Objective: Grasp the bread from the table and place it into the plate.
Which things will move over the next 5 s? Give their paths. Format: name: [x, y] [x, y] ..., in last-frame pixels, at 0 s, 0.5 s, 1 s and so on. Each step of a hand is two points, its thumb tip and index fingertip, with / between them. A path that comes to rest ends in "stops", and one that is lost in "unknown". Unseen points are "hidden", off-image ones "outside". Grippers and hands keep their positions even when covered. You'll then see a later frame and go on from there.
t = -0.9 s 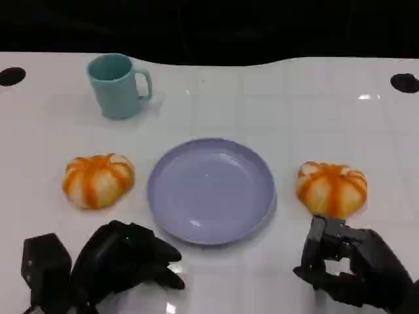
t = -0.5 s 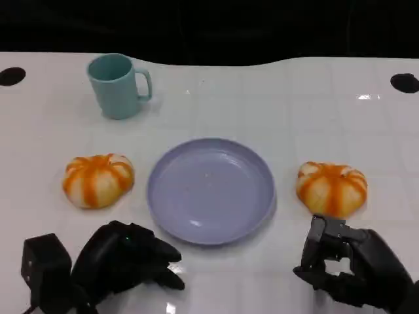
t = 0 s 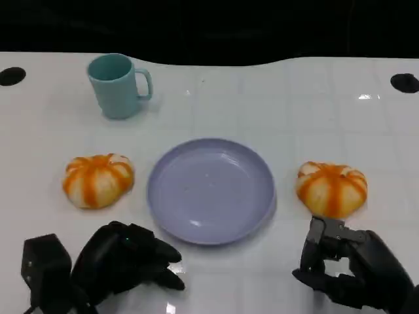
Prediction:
orange-striped bread bun: [331, 190] [331, 190] [331, 190] [331, 190] [331, 190] [331, 189] [330, 187] [327, 180] [319, 160] [309, 148] [261, 156]
right robot hand: [293, 272]/[302, 270] [300, 262]/[299, 247] [317, 238]/[307, 180] [335, 228]/[317, 154] [332, 224]/[313, 152] [325, 220]/[308, 153] [322, 217]/[307, 156] [317, 210]/[305, 156] [306, 189]/[299, 147] [297, 179]/[291, 139] [255, 187]/[240, 146]

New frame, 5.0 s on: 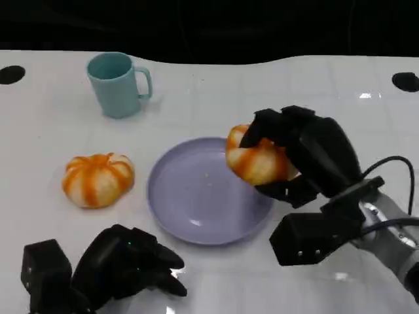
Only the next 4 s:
orange-striped bread bun: [261, 156] [240, 171] [219, 186] [206, 199] [204, 206] stops
right robot hand: [255, 187]/[240, 146] [240, 194]/[221, 148] [226, 201]/[203, 150] [223, 208]/[199, 151] [238, 215]/[215, 152] [257, 234]/[243, 184] [279, 260]/[280, 236] [296, 278]/[304, 269] [301, 280]/[309, 276]

